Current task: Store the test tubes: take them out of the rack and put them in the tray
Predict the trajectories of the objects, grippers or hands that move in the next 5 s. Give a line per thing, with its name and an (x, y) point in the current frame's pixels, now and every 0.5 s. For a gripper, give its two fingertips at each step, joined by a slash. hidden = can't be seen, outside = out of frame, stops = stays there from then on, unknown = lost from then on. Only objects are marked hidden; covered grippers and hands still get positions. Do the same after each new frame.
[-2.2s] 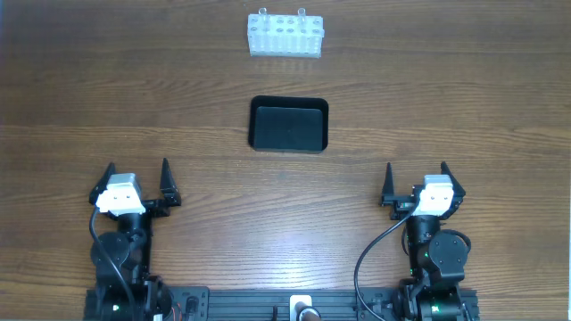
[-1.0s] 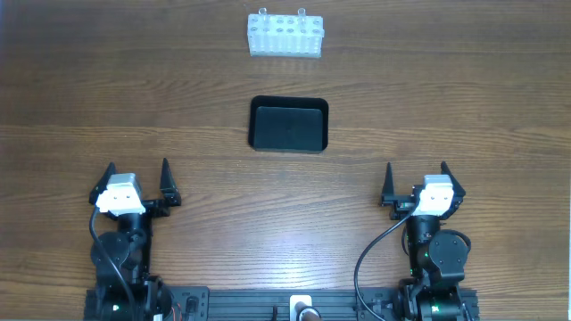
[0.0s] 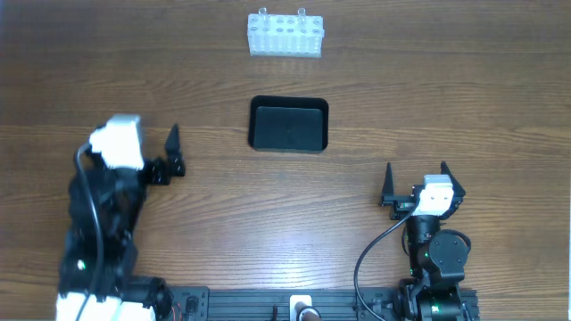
robot's left gripper: (123, 122)/(176, 124) (161, 38)/(216, 48) (224, 11)/(273, 16) (247, 10)/(291, 9) (249, 12)/(288, 11) (249, 12)/(285, 14) (256, 14)/(280, 15) (264, 15)/(274, 15) (268, 15)/(272, 15) (272, 16)/(276, 16) (273, 10)/(277, 10)

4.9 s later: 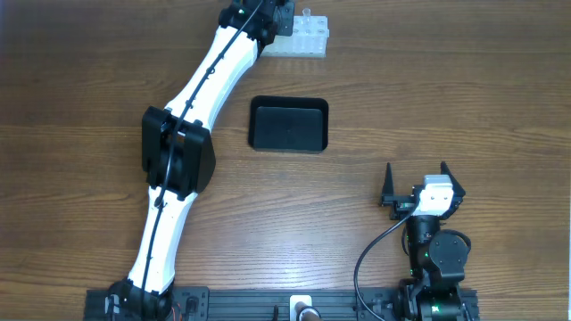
clear test tube: hidden (268, 27) (266, 26) (264, 51) (262, 83) (260, 114) (262, 118) (264, 122) stops
robot's left gripper: (273, 9)/(277, 9) (272, 2)/(277, 2) outside (261, 51)/(265, 51) (257, 96)/(261, 96) (263, 97)/(267, 97) (264, 105)/(268, 105) (266, 108)/(270, 108) (268, 106)/(272, 105) (265, 104)/(278, 104) (264, 104)/(279, 104)

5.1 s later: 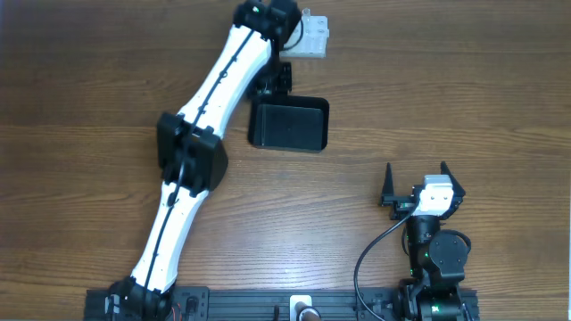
clear test tube: hidden hidden (269, 29) hidden hidden hidden hidden hidden hidden (266, 28) (268, 63)
robot's left gripper: (265, 96)/(281, 95) (266, 15)/(293, 12) outside outside (260, 6)/(285, 5) (267, 5)/(284, 5) (273, 6)/(277, 6) (273, 8)/(277, 8) (271, 0)/(275, 0) outside (269, 58)/(273, 58)

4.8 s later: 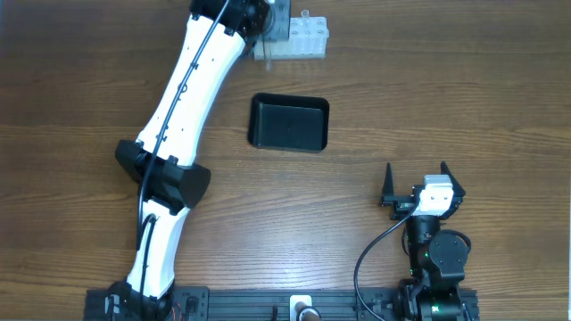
clear test tube: (267, 43) (270, 93) (277, 108) (264, 117) (267, 119) (269, 122) (271, 124) (279, 124) (278, 125) (272, 125) (268, 125)
robot's left gripper: (268, 28)/(273, 28) (274, 73)/(279, 73) (280, 89)/(284, 89) (268, 99)/(272, 99) (271, 103)/(275, 103) (273, 107)/(277, 106) (275, 107)/(278, 107) (271, 109)/(280, 109) (259, 82)/(290, 80) (232, 43)/(282, 35) (189, 55)/(243, 46)

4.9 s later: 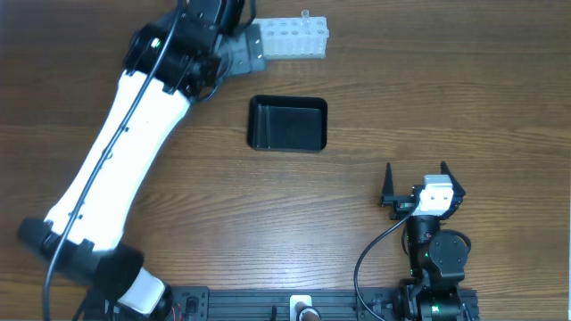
robot's left gripper: (199, 55)/(251, 46) (139, 48)/(192, 29) (97, 76)/(145, 60) (97, 118)/(149, 115) (116, 144)/(165, 143) (127, 157)/(173, 156) (125, 163)/(172, 160) stops

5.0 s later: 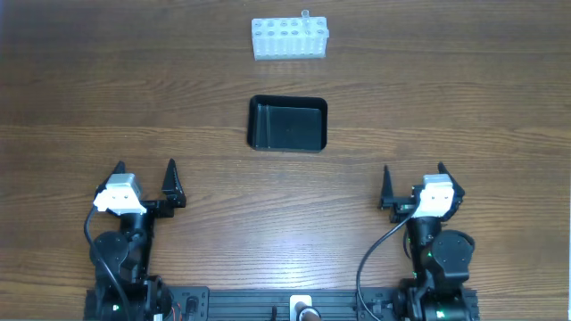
robot's right gripper: (388, 167)/(437, 164) (422, 155)/(484, 156) (380, 94)/(443, 79) (334, 41)/(390, 37) (310, 18)/(354, 16) (297, 10)/(332, 7) (295, 14)/(326, 12) (292, 18)/(321, 16) (292, 21)/(319, 19) (292, 24)/(313, 22) (301, 25)/(307, 24)

